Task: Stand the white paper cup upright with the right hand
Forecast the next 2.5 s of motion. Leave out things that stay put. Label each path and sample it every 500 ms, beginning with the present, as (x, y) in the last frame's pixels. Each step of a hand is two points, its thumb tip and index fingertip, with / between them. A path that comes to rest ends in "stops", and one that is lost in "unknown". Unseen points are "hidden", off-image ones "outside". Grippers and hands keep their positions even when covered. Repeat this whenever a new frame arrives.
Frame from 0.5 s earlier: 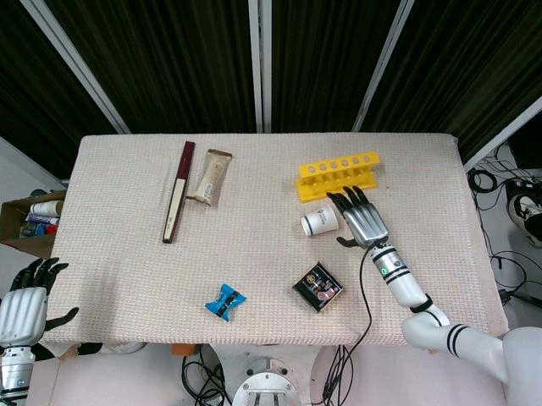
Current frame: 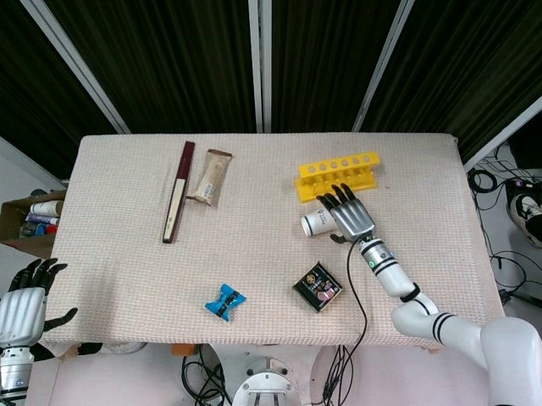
right robot hand: (330, 236)/(318, 197) (322, 232)/(308, 205) (339, 221)/(308, 206) (339, 228)/(307, 206) (372, 245)/(365, 206) (422, 265)/(426, 217)

